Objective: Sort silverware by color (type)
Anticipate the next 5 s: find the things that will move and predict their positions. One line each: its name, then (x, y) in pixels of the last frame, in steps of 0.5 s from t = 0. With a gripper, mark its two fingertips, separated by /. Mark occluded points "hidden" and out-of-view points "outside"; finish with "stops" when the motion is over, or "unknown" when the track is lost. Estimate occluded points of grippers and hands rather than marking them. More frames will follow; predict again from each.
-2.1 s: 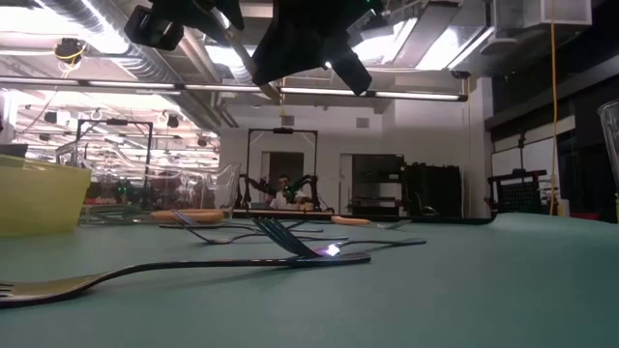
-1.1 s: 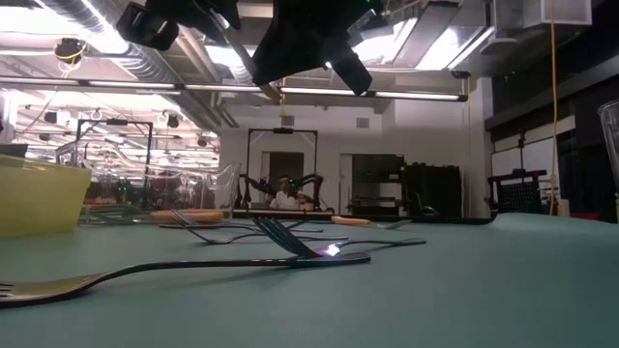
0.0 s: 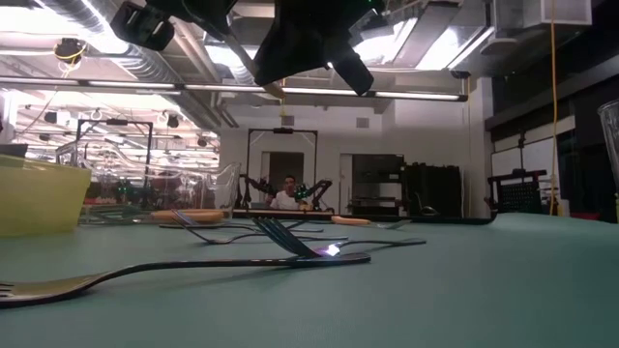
wooden-handled fork: (249, 61) (230, 78) (212, 94) (193, 111) (177, 145) (163, 177) (154, 203) (156, 205) (156, 205) (156, 210) (157, 214)
robot's left gripper: (226, 36)/(226, 36) (230, 40)/(230, 40) (237, 63)/(237, 63) (187, 113)/(187, 113) (162, 135)/(162, 135) (156, 178)/(156, 178) (142, 202)/(142, 202) (144, 206)/(144, 206) (144, 206)/(144, 206) (143, 205)/(145, 207) (147, 205)/(151, 207)
robot's right gripper: (257, 80)/(255, 75) (259, 86)/(251, 69) (296, 87)/(285, 70) (342, 102)/(329, 90) (339, 117)/(330, 109) (338, 127)/(330, 122) stops

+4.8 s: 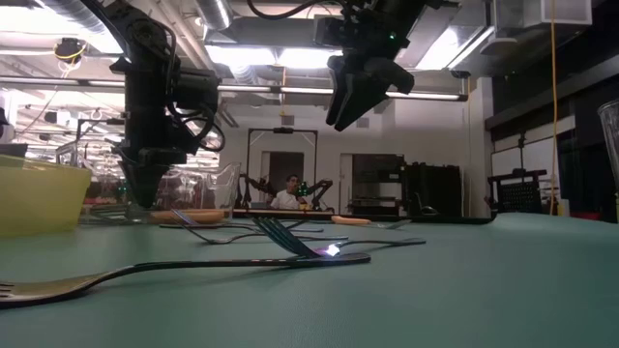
iridescent metal fork: (244, 225) (244, 225) (244, 225) (244, 225) (244, 225) (244, 225) (241, 225) (242, 217) (254, 173) (266, 125) (269, 93)
robot's left gripper: (143, 205)/(147, 207) (154, 204)/(158, 206) (155, 204)/(159, 206) (155, 204)/(160, 206) (155, 204)/(160, 206) (155, 204)/(160, 206) (154, 204)/(159, 206) (166, 176)/(171, 177) (174, 132)/(181, 128) (179, 102)/(185, 96) (215, 66)/(220, 57)
robot's right gripper: (338, 129)/(331, 125) (326, 130)/(318, 128) (277, 153)/(276, 150) (261, 209)/(262, 202) (259, 221)/(261, 217) (258, 233)/(258, 230) (259, 235)/(259, 235) (259, 234)/(259, 234) (256, 190)/(256, 190) (268, 124)/(268, 124) (264, 87)/(264, 87)

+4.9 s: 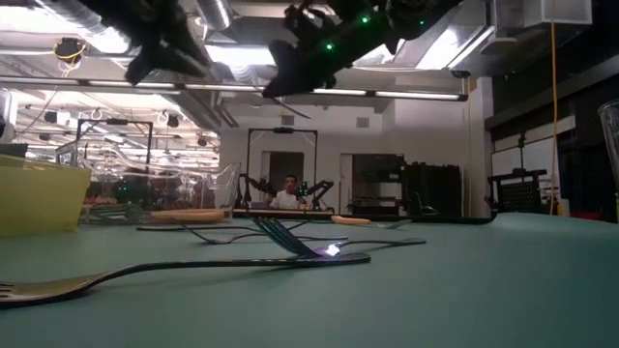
iridescent metal fork: (271, 98) (264, 74) (262, 70) (262, 70) (262, 70) (260, 70) (254, 70) (215, 74) (134, 83) (53, 92) (4, 105)
robot's left gripper: (206, 75)/(211, 67) (232, 57)/(237, 48) (247, 61)/(253, 53) (256, 63)/(261, 54) (257, 61)/(259, 58) (258, 59)/(259, 59) (257, 63)/(257, 62) (237, 68)/(237, 68) (62, 55)/(62, 55) outside outside
robot's right gripper: (267, 95)/(267, 95) (259, 65)/(259, 65) (259, 65)/(259, 65) (259, 65)/(259, 65) (259, 65)/(259, 65) (258, 65)/(259, 65) (258, 70)/(263, 72) (299, 76)/(302, 77) (309, 89)/(312, 89) stops

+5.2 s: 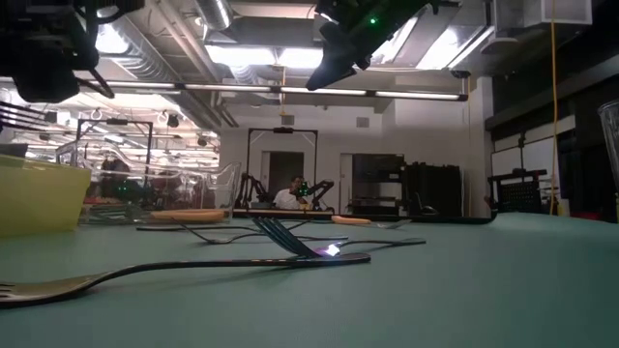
iridescent metal fork: (3, 113) (3, 134) (12, 148) (19, 154) hidden hidden hidden hidden hidden hidden hidden
robot's left gripper: outside outside outside outside outside outside (6, 123)/(18, 120) (178, 111)/(185, 103) (268, 56)/(270, 48) (277, 89)/(279, 85) (272, 184)/(273, 185)
robot's right gripper: (309, 89)/(312, 89) (309, 89)/(312, 89) (309, 89)/(312, 89) (309, 89)/(312, 89) (309, 89)/(312, 89) (310, 90)/(312, 90) (333, 94)/(335, 93) (376, 86)/(376, 86) (416, 61)/(415, 64) (432, 18)/(428, 24) (425, 12)/(422, 17)

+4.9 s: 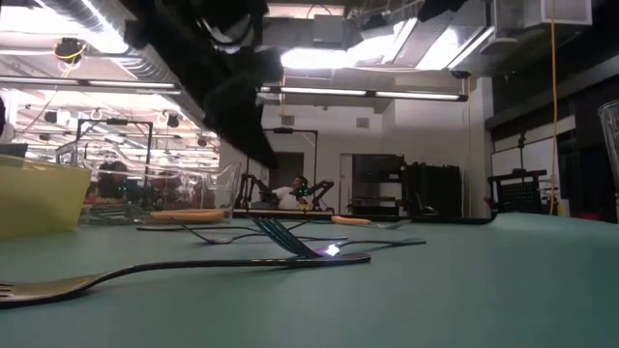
dark metal fork: (223, 227) (223, 227) (223, 227) (220, 228) (220, 228) (262, 210) (309, 179) (343, 130) (348, 111) stops
robot's left gripper: (275, 166)/(277, 166) (247, 229)/(246, 232) (238, 236)/(238, 238) (239, 237)/(239, 237) (243, 236)/(243, 236) (281, 219)/(282, 218) (332, 171)/(332, 171) (360, 116)/(360, 115) (355, 98)/(355, 97) stops
robot's right gripper: (425, 12)/(422, 17) (425, 12)/(421, 17) (425, 12)/(422, 18) (434, 20)/(430, 26) (466, 60)/(462, 63) (476, 102)/(475, 103) (462, 141)/(464, 144) (426, 129)/(430, 133) (390, 101)/(394, 107) (361, 109)/(366, 115) (346, 94)/(350, 101)

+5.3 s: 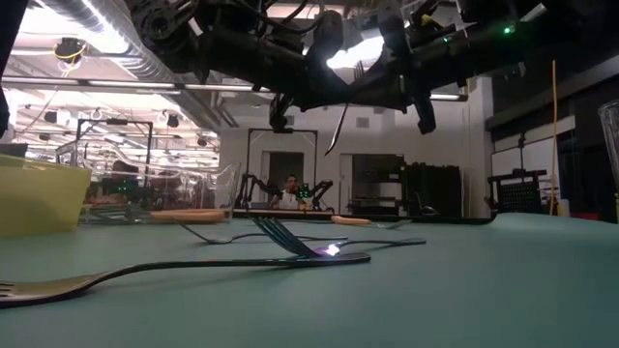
robot's right gripper: (345, 93)/(348, 100) (339, 112)/(343, 119) (341, 114)/(345, 120) (341, 112)/(345, 118) (337, 113)/(341, 120) (334, 106)/(345, 124) (337, 111)/(349, 127) (335, 107)/(345, 122) (338, 113)/(339, 114) (338, 113)/(338, 113) (348, 113)/(348, 113)

